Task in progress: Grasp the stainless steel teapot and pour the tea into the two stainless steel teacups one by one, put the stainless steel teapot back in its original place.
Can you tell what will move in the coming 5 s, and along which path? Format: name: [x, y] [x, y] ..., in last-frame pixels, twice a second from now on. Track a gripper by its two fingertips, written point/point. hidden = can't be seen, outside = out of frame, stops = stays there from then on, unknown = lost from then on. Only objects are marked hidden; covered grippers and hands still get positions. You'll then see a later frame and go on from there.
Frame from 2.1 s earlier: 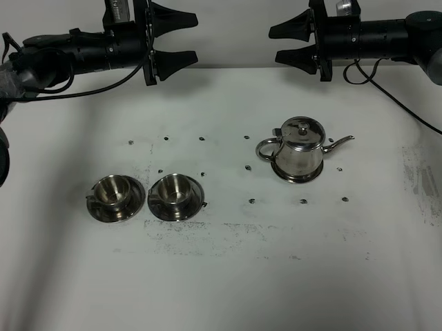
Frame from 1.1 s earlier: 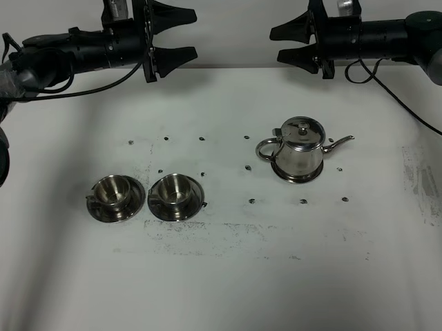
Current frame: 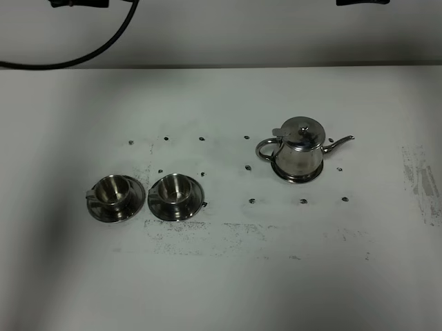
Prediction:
stainless steel teapot: [300, 147] [300, 147] [300, 147] [300, 147] [300, 147] [300, 147] [300, 147] [300, 147] [301, 148] [306, 151] [310, 152]
round steel teapot coaster: [297, 162] [297, 162] [297, 162] [297, 162] [297, 162] [297, 162] [297, 162] [297, 162] [298, 163] [302, 165] [306, 168]
right gripper: outside [305, 8]/[330, 27] [241, 29]/[264, 66] [216, 61]/[239, 94] [215, 83]/[238, 111] [216, 90]/[238, 117] [219, 95]/[241, 121] [229, 112]/[248, 134] [241, 126]/[254, 149] [241, 142]/[251, 167] [247, 151]/[261, 175]

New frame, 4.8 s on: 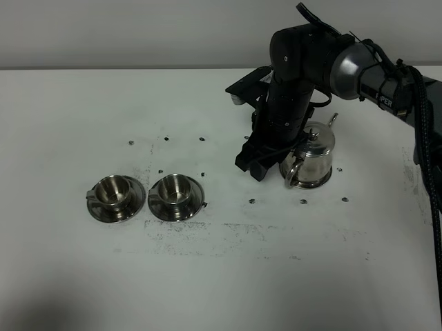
right gripper: [247, 153]/[259, 177] [247, 149]/[264, 173] [253, 160]/[270, 187] [264, 177]/[278, 206] [273, 180]/[287, 209] [287, 183]/[301, 211] [301, 184]/[315, 210] [312, 168]/[328, 182] [315, 164]/[331, 160] [320, 169]/[333, 163] [320, 172]/[333, 167]

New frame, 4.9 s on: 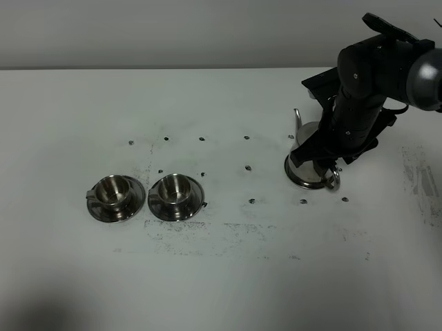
stainless steel teapot: [315, 152] [313, 150] [312, 149] [308, 127] [249, 122] [196, 129] [169, 131] [157, 128] [154, 137] stops
right gripper: [320, 172]/[333, 166] [323, 172]/[331, 168] [325, 172]/[330, 169] [323, 152]/[329, 149] [277, 139]/[280, 135] [228, 130]/[229, 125] [199, 126]/[198, 120] [185, 118]/[183, 114] [178, 124]/[175, 119] stops

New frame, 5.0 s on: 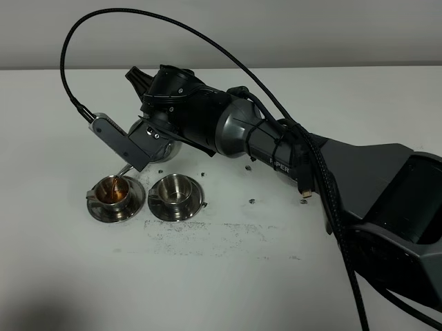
stainless steel teapot: [153, 139] [149, 139] [144, 138] [142, 137] [142, 135] [141, 135] [143, 136] [146, 139] [133, 142] [122, 178] [114, 207]
right gripper: [175, 123]/[172, 119] [169, 121]/[166, 117] [163, 120]/[160, 116] [160, 117]/[156, 114] [160, 116]/[156, 112] [160, 116]/[156, 113] [164, 118]/[160, 114] [172, 126]/[169, 122] [163, 134]/[161, 129] [158, 174]/[158, 169] [150, 215]/[153, 209]

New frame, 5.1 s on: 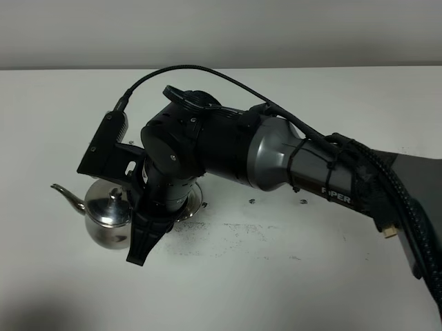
stainless steel teapot: [113, 214] [129, 227] [136, 234] [182, 182] [212, 156] [223, 144] [219, 153] [214, 144] [213, 144] [213, 141] [210, 141]
right gripper: [148, 225]/[151, 219] [161, 239]/[164, 234] [167, 246]/[170, 241] [215, 194]/[218, 188] [243, 153]/[243, 147] [251, 136]/[250, 130] [246, 142]/[244, 137] [239, 130]/[237, 126] [235, 128]/[232, 124] [234, 124]/[231, 120] [231, 123]/[227, 119]

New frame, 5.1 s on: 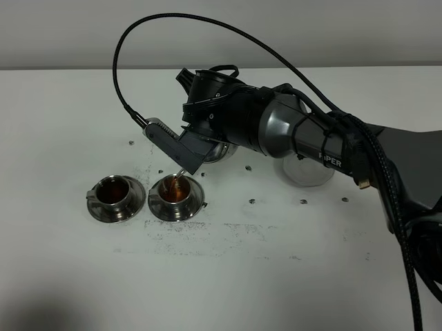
stainless steel teapot: [209, 141] [210, 139] [211, 139] [207, 143] [202, 143] [201, 143] [205, 143] [206, 137] [197, 140] [200, 170] [209, 193]
right gripper: [230, 123]/[227, 119] [230, 121]/[227, 118] [231, 121]/[227, 117] [224, 124]/[221, 121] [218, 123]/[214, 120] [217, 123]/[214, 120] [224, 124]/[220, 121] [231, 124]/[228, 120] [229, 134]/[228, 129] [234, 177]/[236, 171] [241, 208]/[244, 202]

